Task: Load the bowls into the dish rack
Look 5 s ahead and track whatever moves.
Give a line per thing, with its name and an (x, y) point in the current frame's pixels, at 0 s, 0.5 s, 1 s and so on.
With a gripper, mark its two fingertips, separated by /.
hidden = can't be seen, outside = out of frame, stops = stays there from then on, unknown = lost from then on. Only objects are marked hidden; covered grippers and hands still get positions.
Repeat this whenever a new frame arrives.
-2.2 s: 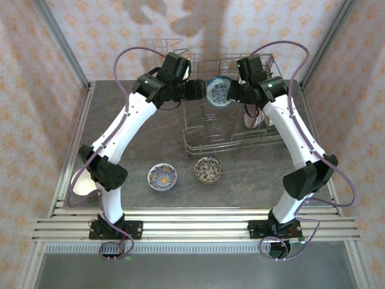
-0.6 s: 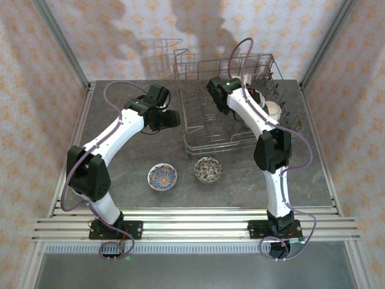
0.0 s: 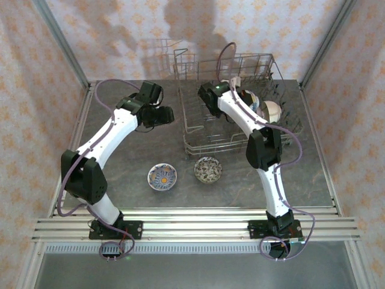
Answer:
blue and white floral bowl: (251, 104) (249, 110) (247, 115) (245, 118) stops
blue and yellow patterned bowl: (162, 177) (162, 177) (162, 177) (162, 177) (162, 177) (162, 177) (165, 172) (162, 149) (163, 121) (185, 85) (190, 85)
robot's left gripper: (156, 121)/(169, 118) (153, 126)/(166, 123) (145, 138)/(159, 133) (136, 154)/(149, 147) (136, 171)/(149, 165) (142, 179)/(153, 174) (152, 175)/(154, 174) (148, 169)/(149, 169) (145, 119)/(146, 118) (169, 84)/(169, 84) (182, 82)/(183, 82)
robot's right gripper: (252, 99)/(252, 99) (250, 104)/(250, 104) (246, 111)/(247, 110) (243, 114)/(255, 108) (240, 112)/(257, 106) (241, 112)/(260, 107) (243, 116)/(262, 110) (237, 117)/(256, 113) (227, 101)/(244, 99) (211, 88)/(224, 87) (203, 87)/(211, 88)

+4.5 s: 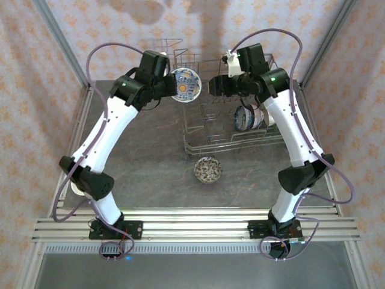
blue and yellow patterned bowl: (185, 85) (190, 85) (195, 84) (197, 86) (199, 88) (202, 90) (207, 91) (226, 95) (244, 99) hidden (246, 103)
robot's left gripper: (169, 84)/(170, 84) (182, 82)/(183, 82) (182, 80)/(183, 80) (181, 82)/(182, 82) (183, 89)/(184, 89) (189, 88)/(189, 88) (189, 83)/(203, 84) (163, 93)/(176, 92) (160, 122)/(169, 120) (167, 131)/(174, 129) (168, 131)/(176, 129)
robot's right gripper: (211, 88)/(223, 87) (203, 87)/(211, 88) (203, 86)/(212, 87) (207, 86)/(209, 86) (209, 92)/(211, 92) (216, 92)/(216, 92) (223, 93)/(223, 93) (242, 89)/(242, 89) (257, 99)/(257, 99) (253, 99)/(253, 99) (249, 101)/(249, 101)

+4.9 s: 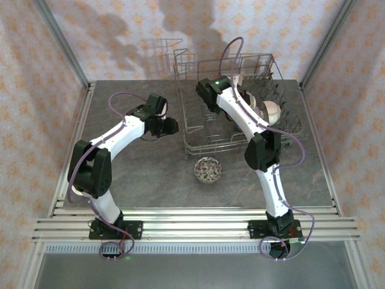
blue and yellow patterned bowl: (247, 102) (243, 105) (240, 107) (238, 110) (236, 114) (235, 117) (237, 119) hidden (237, 118) stops
robot's left gripper: (168, 132)/(176, 130) (169, 128)/(177, 126) (169, 128)/(177, 127) (168, 131)/(176, 129) (166, 131)/(174, 129) (164, 133)/(173, 130) (163, 142)/(174, 140) (173, 164)/(186, 161) (186, 166)/(198, 164) (186, 170)/(199, 169) (187, 176)/(199, 174)
robot's right gripper: (250, 101)/(250, 101) (242, 102)/(242, 102) (240, 104)/(240, 104) (232, 110)/(236, 108) (229, 117)/(235, 114) (230, 116)/(242, 111) (230, 111)/(250, 106) (238, 121)/(260, 118) (249, 128)/(271, 127) stops

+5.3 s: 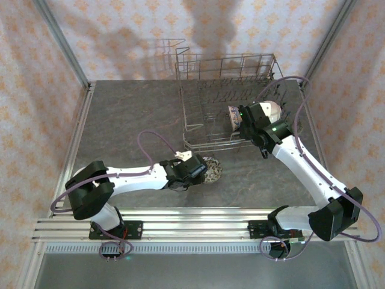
pink bowl with black leaf pattern inside: (208, 170) (208, 172) (207, 174) (211, 166) (215, 149) (215, 141) (217, 140) (216, 127) (215, 110) (218, 94) (226, 98)
robot's left gripper: (190, 177)/(200, 175) (193, 177)/(198, 176) (195, 176)/(196, 176) (197, 166)/(197, 166) (202, 147)/(202, 147) (203, 139)/(203, 139) (203, 138)/(203, 138) (203, 135)/(205, 135) (186, 119)/(199, 117) (152, 114)/(164, 109) (162, 130)/(171, 126)
robot's right gripper: (249, 129)/(270, 130) (248, 129)/(270, 130) (248, 130)/(268, 131) (237, 133)/(257, 132) (231, 131)/(247, 130) (230, 140)/(240, 139) (231, 141)/(235, 140) (234, 137)/(234, 137) (231, 119)/(231, 119) (233, 96)/(233, 96) (238, 100)/(238, 100)

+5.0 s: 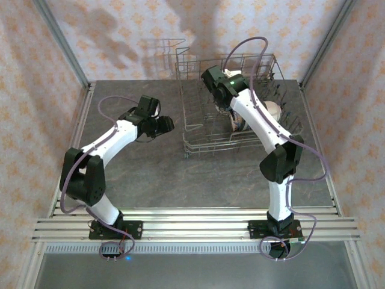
pink bowl with black leaf pattern inside: (226, 98) hidden (233, 104) (232, 106) (228, 108) (225, 116) (223, 122) stops
robot's left gripper: (162, 130)/(171, 126) (175, 138)/(182, 136) (183, 142)/(189, 140) (180, 141)/(186, 139) (164, 132)/(171, 130) (158, 131)/(165, 129) (151, 130)/(159, 127) (122, 132)/(135, 125) (85, 163)/(99, 150) (88, 173)/(103, 164) (96, 181)/(106, 176)
robot's right gripper: (238, 100)/(238, 100) (237, 102)/(237, 102) (238, 105)/(238, 105) (236, 107)/(236, 107) (232, 110)/(232, 110) (225, 118)/(232, 117) (219, 120)/(231, 117) (225, 113)/(240, 109) (226, 106)/(243, 102) (232, 106)/(251, 102) (234, 105)/(254, 102)

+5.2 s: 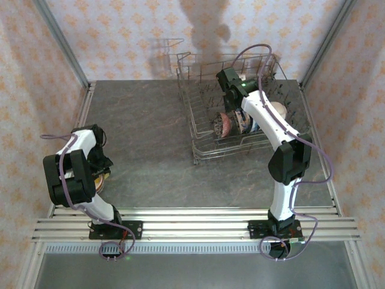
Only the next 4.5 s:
stack of cream bowls with orange rim: (89, 181) (97, 175) (125, 144) (137, 137) stops
robot's left gripper: (98, 182)/(103, 179) (107, 177)/(110, 175) (136, 144)/(139, 144) (143, 137)/(151, 137) (145, 135)/(150, 135) (144, 134)/(151, 134) (144, 134)/(151, 133) (146, 133)/(148, 133) stops
robot's right gripper: (235, 105)/(254, 102) (238, 102)/(257, 99) (242, 102)/(262, 99) stops

